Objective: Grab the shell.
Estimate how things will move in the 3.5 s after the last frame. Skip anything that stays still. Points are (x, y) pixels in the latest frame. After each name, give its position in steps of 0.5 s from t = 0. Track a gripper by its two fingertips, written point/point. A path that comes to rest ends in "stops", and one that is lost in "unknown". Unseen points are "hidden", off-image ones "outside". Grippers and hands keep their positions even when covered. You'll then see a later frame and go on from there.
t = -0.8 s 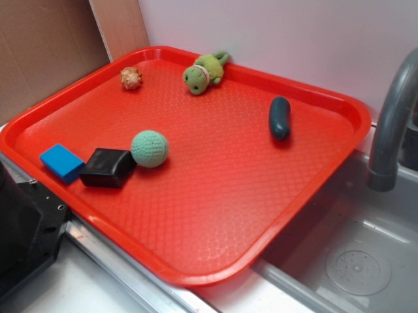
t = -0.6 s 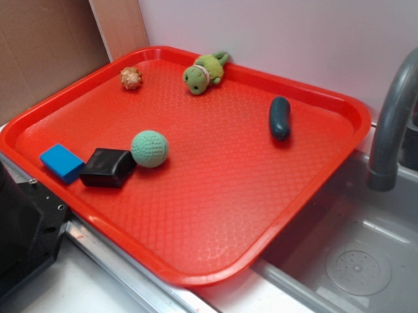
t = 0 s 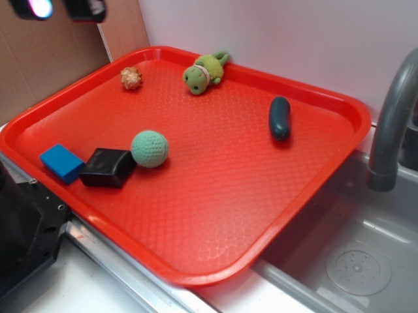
tan spiky seashell: (131, 78) (131, 78) (131, 78) (131, 78) (138, 74) (141, 72) (123, 36) (98, 17)
black robot gripper: (41, 18)/(84, 20) (56, 25)/(98, 24) (78, 41)/(118, 37) (99, 57)/(139, 51) (117, 70)/(151, 65) (127, 82)/(155, 77) (109, 42)/(137, 45) (88, 17)/(112, 32)

